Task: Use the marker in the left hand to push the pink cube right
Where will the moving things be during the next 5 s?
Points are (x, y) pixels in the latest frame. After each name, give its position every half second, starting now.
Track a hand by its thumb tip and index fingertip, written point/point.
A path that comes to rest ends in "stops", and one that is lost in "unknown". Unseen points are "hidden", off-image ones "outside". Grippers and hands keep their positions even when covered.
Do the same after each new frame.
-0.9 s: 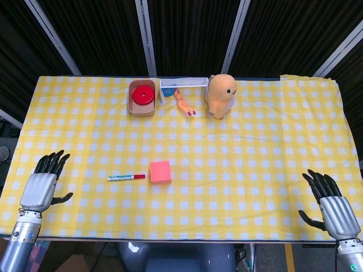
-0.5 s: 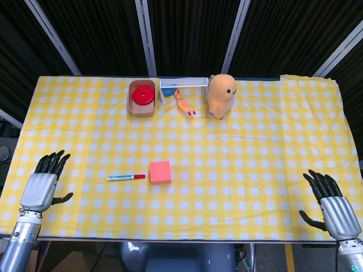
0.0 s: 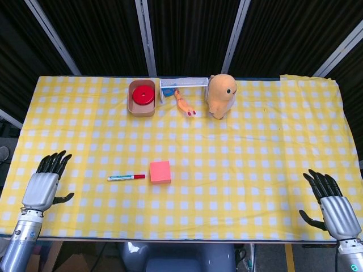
red-capped marker: (126, 177) (126, 177) (126, 177) (126, 177) (126, 177) (123, 175) (125, 175) (139, 173) (153, 171) (159, 170) (172, 171)
pink cube: (161, 172) (161, 172) (161, 172) (161, 172) (161, 172) (161, 172) (161, 172) (169, 172) (181, 172) (187, 173) (199, 175)
left robot hand: (74, 194)/(71, 155) (89, 185)/(90, 162) (110, 182)/(111, 167) (117, 181)/(117, 171) (118, 180)/(118, 174) (115, 179)/(115, 173) (118, 178)/(118, 173) (131, 176)/(132, 171) (145, 174)/(145, 169) (151, 173)/(152, 168) (163, 173)/(164, 168)

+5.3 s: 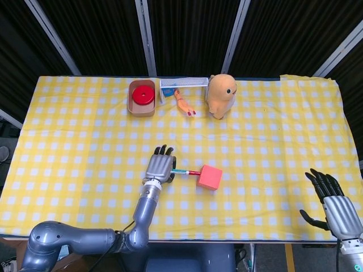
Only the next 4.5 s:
red-capped marker: (182, 172) (185, 174) (186, 177) (195, 179) (204, 181) (198, 178) (168, 172) (136, 170) (121, 170) (119, 170)
pink cube: (210, 177) (216, 180) (216, 181) (223, 182) (234, 185) (238, 186) stops
left robot hand: (173, 174)/(174, 168) (177, 176)/(178, 171) (178, 178)/(179, 173) (186, 180)/(187, 175) (195, 182)/(197, 176) (189, 179)/(191, 174) (159, 173)/(161, 168) (127, 172)/(128, 167) (112, 174)/(112, 165) (109, 175)/(110, 163)

